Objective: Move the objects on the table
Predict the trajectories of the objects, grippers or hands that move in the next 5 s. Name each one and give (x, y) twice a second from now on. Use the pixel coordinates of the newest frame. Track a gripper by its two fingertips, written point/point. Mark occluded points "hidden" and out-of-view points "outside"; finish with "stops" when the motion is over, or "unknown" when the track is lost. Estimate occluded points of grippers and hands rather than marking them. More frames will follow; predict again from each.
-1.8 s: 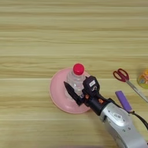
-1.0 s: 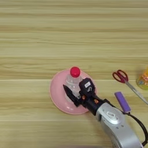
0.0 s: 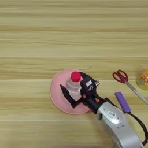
black two-finger gripper: (60, 84)/(79, 72) (62, 88)/(81, 75) (66, 91)/(85, 78) (77, 94)/(97, 81) (91, 93)/(113, 82) (111, 78)/(135, 72) (115, 84)/(138, 78) (112, 94)/(133, 88) (111, 98)/(131, 92) (111, 101)/(130, 94) (110, 103)/(129, 96)

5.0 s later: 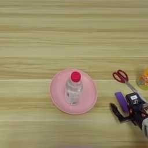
purple rectangular block: (123, 102) (123, 102) (123, 102) (122, 102) (122, 101) (120, 99) (112, 89) (99, 84) (91, 82) (88, 83) (86, 85)
black two-finger gripper: (110, 103)/(129, 96) (109, 102)/(129, 96) (111, 102)/(126, 97) (115, 101)/(124, 98) (116, 101)/(122, 98) (115, 99)/(121, 96) (107, 89)/(113, 86) (94, 84)/(100, 81) (86, 82)/(92, 79) (83, 83)/(89, 80) (82, 85)/(87, 82)

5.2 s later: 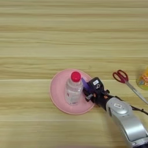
black two-finger gripper: (81, 86)/(87, 83) (79, 87)/(89, 81) (79, 87)/(92, 80) (81, 85)/(96, 77) (85, 82)/(102, 74) (94, 81)/(112, 74) (103, 80)/(121, 74) (111, 80)/(130, 75) (116, 84)/(136, 80) (122, 89)/(141, 85) (122, 92)/(142, 88)

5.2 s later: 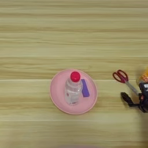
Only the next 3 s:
red-handled scissors: (129, 85) (129, 85) (126, 85) (124, 86) (122, 85) (118, 86) (116, 87)
black two-finger gripper: (121, 93)/(140, 89) (117, 90)/(136, 85) (112, 90)/(130, 85) (108, 90)/(127, 84) (106, 88)/(124, 82) (101, 89)/(119, 82) (99, 91)/(117, 84)

